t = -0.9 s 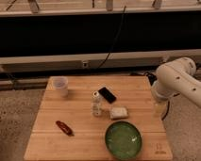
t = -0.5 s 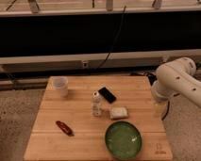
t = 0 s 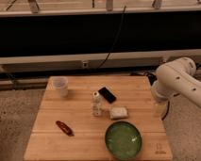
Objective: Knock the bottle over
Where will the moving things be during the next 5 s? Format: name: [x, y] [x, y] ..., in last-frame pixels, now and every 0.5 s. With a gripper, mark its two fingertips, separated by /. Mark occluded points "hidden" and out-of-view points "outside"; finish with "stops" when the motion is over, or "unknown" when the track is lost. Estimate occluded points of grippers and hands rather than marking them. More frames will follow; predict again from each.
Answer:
robot's right gripper: [155, 116]/[149, 94] [155, 116]/[149, 94] [149, 115]/[143, 93] [144, 114]/[137, 92] [140, 113]/[133, 92] [137, 113]/[130, 92] [135, 114]/[127, 93] [133, 115]/[124, 94] [130, 114]/[123, 96] [125, 109]/[123, 103] [122, 104]/[122, 103]

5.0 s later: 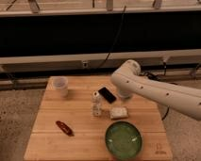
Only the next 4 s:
clear plastic bottle with white label: [97, 104] [97, 104] [97, 104] [97, 104] [91, 105] [85, 108] [79, 112] [76, 118] [79, 126]
dark red sausage: [65, 128] [65, 128] [65, 128] [65, 128] [65, 128] [65, 128] [65, 128] [63, 129] [59, 131]
robot's right gripper: [122, 104]/[122, 103] [119, 102]/[118, 101] [113, 102]/[113, 101] [106, 103]/[105, 101] [98, 103]/[98, 102] [90, 104]/[90, 103] [86, 105]/[85, 104] [82, 105]/[81, 104] [81, 104]/[80, 103]

